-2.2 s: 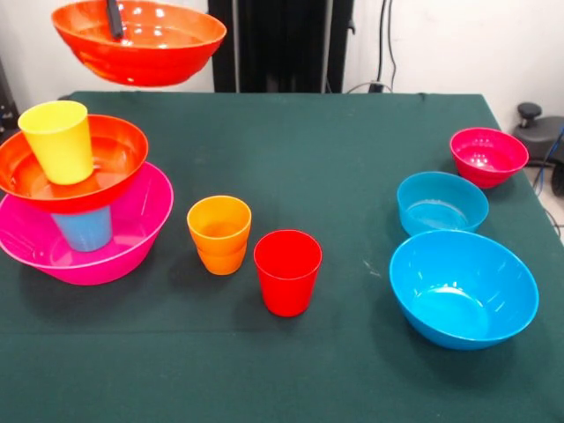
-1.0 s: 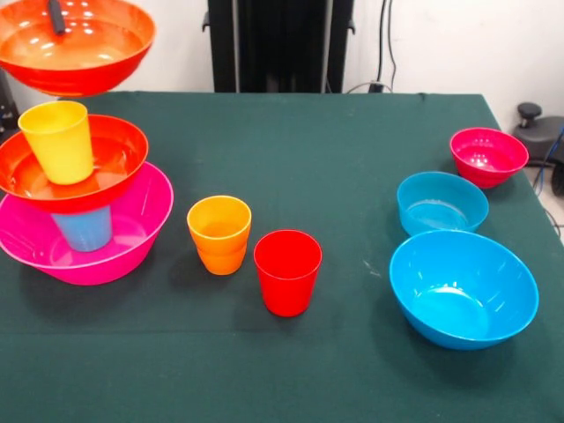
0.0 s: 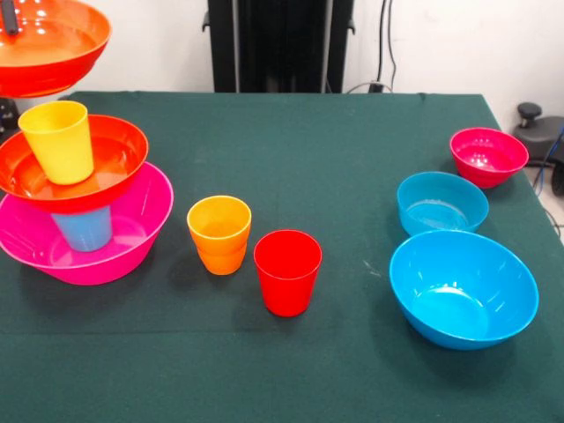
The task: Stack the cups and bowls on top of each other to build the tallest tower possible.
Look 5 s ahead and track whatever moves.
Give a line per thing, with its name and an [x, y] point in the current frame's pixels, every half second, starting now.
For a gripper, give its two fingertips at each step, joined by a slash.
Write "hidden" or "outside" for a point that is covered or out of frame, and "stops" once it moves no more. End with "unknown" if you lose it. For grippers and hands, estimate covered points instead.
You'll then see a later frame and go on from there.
orange plastic bowl: [31, 44] [33, 47] [34, 47] [45, 54] [58, 64] [66, 71] [75, 77] [76, 79] [71, 77] [62, 77] [51, 76]
gripper: [9, 30]/[9, 30] [10, 35]/[10, 35] [11, 34]/[11, 34] [26, 42]/[26, 42] [46, 55]/[46, 55] [58, 61]/[58, 61] [68, 68]/[68, 68] [69, 70]/[69, 70] [65, 67]/[65, 67] [55, 67]/[55, 67] [44, 64]/[44, 64]

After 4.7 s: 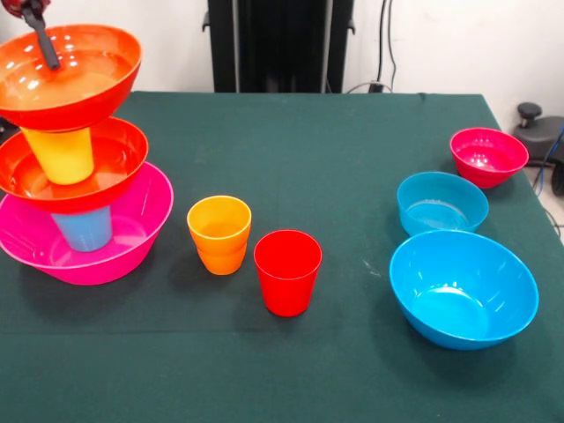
orange plastic bowl: [58, 77] [47, 76] [41, 76] [44, 80] [45, 79] [49, 82] [54, 88] [55, 89] [55, 89] [31, 87] [28, 73]
gripper: [52, 67]/[52, 67] [40, 63]/[40, 63] [32, 66]/[32, 66] [36, 70]/[36, 70] [37, 70]/[37, 70] [44, 71]/[44, 71] [47, 81]/[47, 81] [43, 85]/[43, 85] [42, 84]/[42, 84] [32, 77]/[32, 77] [19, 61]/[19, 61]

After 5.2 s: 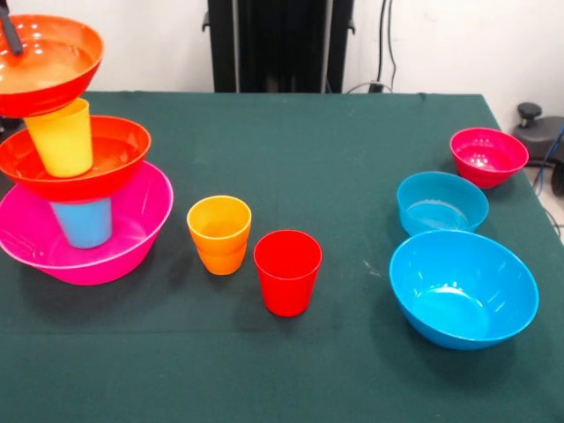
orange plastic bowl: [26, 65] [26, 59] [28, 60] [30, 63] [30, 63] [28, 62] [28, 65] [32, 67] [32, 67] [33, 68] [43, 73]
gripper: [16, 55]/[16, 55] [16, 49]/[16, 49] [12, 47]/[12, 47] [22, 52]/[22, 52] [22, 52]/[22, 52] [19, 51]/[19, 51] [21, 53]/[21, 53] [29, 57]/[29, 57] [29, 57]/[29, 57] [29, 57]/[29, 57] [39, 62]/[39, 62]

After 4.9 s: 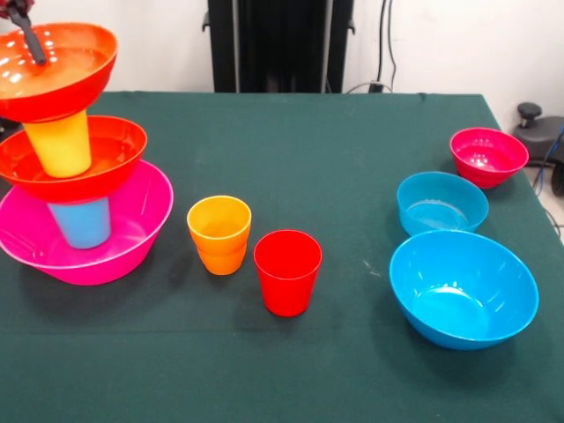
orange plastic bowl: [39, 71] [59, 78] [74, 79] [84, 80] [85, 81] [81, 81] [74, 76] [69, 65] [66, 57] [69, 59] [74, 65]
gripper: [40, 62]/[40, 62] [61, 72]/[61, 72] [72, 74]/[72, 74] [78, 77]/[78, 77] [80, 78]/[80, 78] [79, 77]/[79, 77] [75, 73]/[75, 73] [67, 58]/[67, 58] [60, 49]/[60, 49] [65, 52]/[65, 52] [76, 58]/[76, 58]

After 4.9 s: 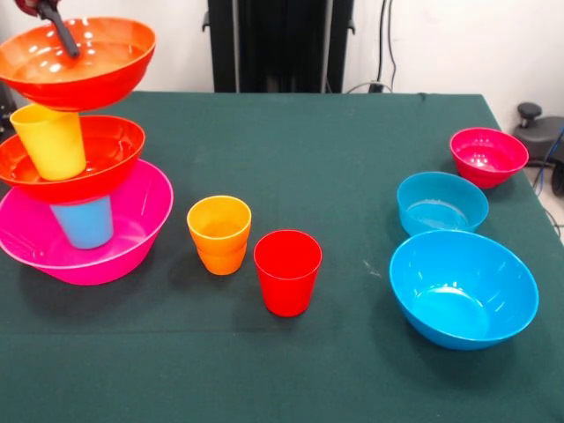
orange plastic bowl: [74, 63] [75, 69] [73, 73] [79, 71] [82, 70] [79, 69] [72, 68] [67, 68] [63, 68] [57, 61] [59, 59]
gripper: [73, 56]/[73, 56] [75, 63]/[75, 63] [71, 67]/[71, 67] [76, 65]/[76, 65] [76, 64]/[76, 64] [69, 63]/[69, 63] [61, 62]/[61, 62] [57, 61]/[57, 61] [56, 60]/[56, 60] [51, 53]/[51, 53] [53, 50]/[53, 50]

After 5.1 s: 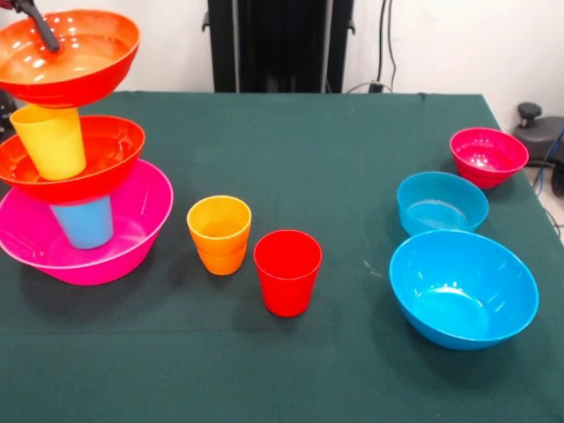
orange plastic bowl: [59, 58] [57, 60] [55, 62] [82, 71] [190, 103] [283, 82] [310, 84] [292, 106] [286, 126] [268, 125] [270, 136]
gripper: [53, 50]/[53, 50] [53, 51]/[53, 51] [50, 53]/[50, 53] [47, 56]/[47, 56] [102, 83]/[102, 83] [213, 78]/[213, 78] [259, 66]/[259, 66] [256, 90]/[256, 90] [257, 95]/[239, 92] [231, 91]/[211, 88] [212, 92]/[190, 89]

